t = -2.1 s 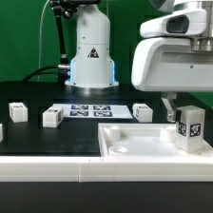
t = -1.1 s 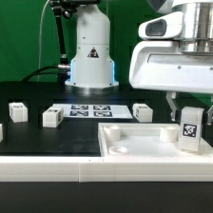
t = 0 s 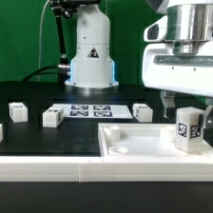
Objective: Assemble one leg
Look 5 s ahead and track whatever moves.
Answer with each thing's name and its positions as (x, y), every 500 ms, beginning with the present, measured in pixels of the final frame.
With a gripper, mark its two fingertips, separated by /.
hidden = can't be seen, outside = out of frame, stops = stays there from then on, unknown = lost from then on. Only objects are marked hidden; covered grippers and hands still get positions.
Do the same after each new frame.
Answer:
gripper: (177, 119)/(200, 125) (168, 119)/(210, 124) (172, 119)/outside (172, 120)/(211, 121) (182, 121)/(200, 121) (182, 122)/(201, 124) (181, 121)/(194, 125) (181, 121)/(189, 125) (174, 118)/(199, 126) (172, 118)/outside (171, 120)/outside

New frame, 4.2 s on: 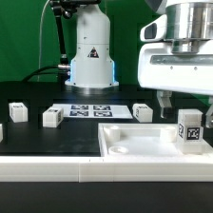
gripper: (172, 118)/(204, 125) (173, 119)/outside (172, 120)/outside (183, 121)/(202, 122) (180, 122)/(199, 123) (178, 121)/(193, 124) (183, 120)/(190, 124) (181, 119)/(189, 126) (179, 119)/(207, 125) (180, 121)/outside (170, 124)/(211, 127)

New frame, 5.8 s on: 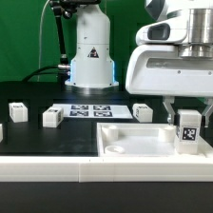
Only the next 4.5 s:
white table leg with tags: (188, 132) (189, 132) (189, 132) (190, 132) (191, 132) (191, 132) (191, 132) (187, 132) (182, 132) (177, 132)
white square tabletop: (151, 143) (154, 144) (154, 144) (154, 144) (154, 144) (154, 144) (154, 144) (151, 143) (147, 142) (144, 141)
gripper: (179, 125)/(198, 125) (181, 125)/(199, 126) (186, 125)/(198, 128) (189, 125)/(196, 129) (182, 125)/(203, 132) (176, 126)/outside (168, 128)/(211, 131) (171, 129)/(206, 131) (179, 130)/(198, 131) (168, 129)/(187, 132)

